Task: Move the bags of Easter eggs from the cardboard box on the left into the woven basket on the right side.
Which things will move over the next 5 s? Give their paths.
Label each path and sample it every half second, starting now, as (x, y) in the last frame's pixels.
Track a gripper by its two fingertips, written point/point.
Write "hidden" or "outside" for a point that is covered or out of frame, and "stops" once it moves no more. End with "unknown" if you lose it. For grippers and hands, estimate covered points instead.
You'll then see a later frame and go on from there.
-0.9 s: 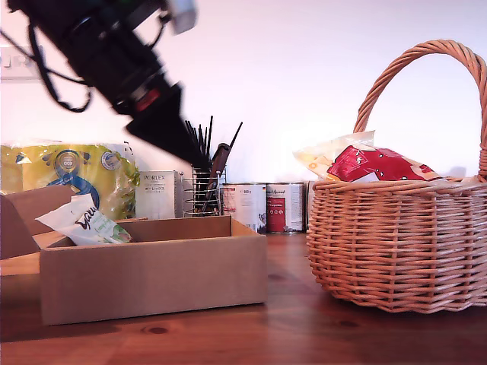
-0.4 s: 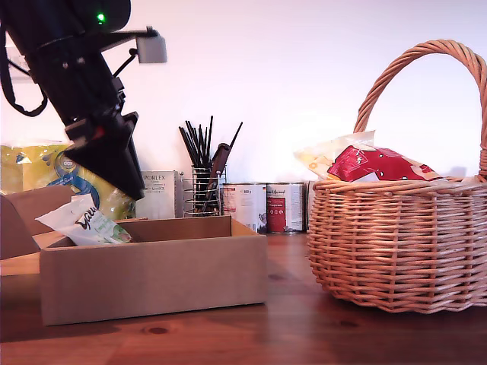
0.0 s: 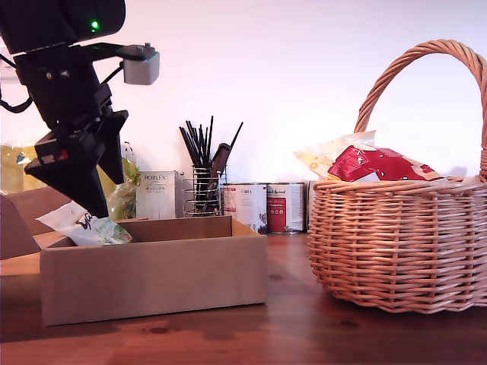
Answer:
white and green bag of Easter eggs: (97, 239) (97, 239) (96, 243) (97, 248) (94, 247) (126, 167) (257, 109) (330, 95) (366, 105) (392, 121) (405, 139)
open cardboard box: (139, 264) (139, 264) (130, 266) (129, 267) (123, 266) stops
black robot gripper: (104, 218)/(121, 184) (103, 262)/(126, 215) (97, 284)/(131, 238) (105, 287)/(128, 260) (108, 283)/(116, 272) (145, 197)/(152, 188) (271, 119)/(275, 109) (360, 101)/(358, 92) (400, 110)/(397, 101) (428, 127)/(424, 117) (440, 156)/(432, 140)

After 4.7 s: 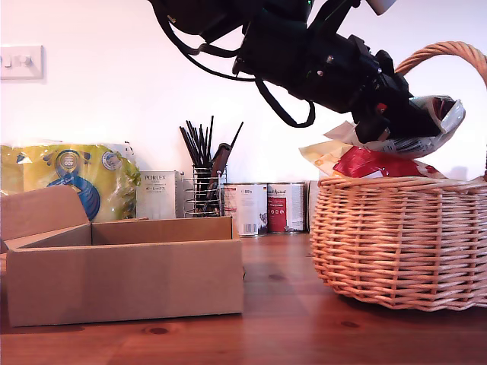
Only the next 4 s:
white and green bag of Easter eggs: (403, 128) (406, 147) (407, 159) stops
black robot gripper: (440, 133)/(435, 124) (439, 171)/(431, 151) (412, 175)/(403, 151) (344, 128)/(341, 113) (276, 82)/(278, 74) (158, 59)/(162, 54) (68, 55)/(72, 49) outside outside

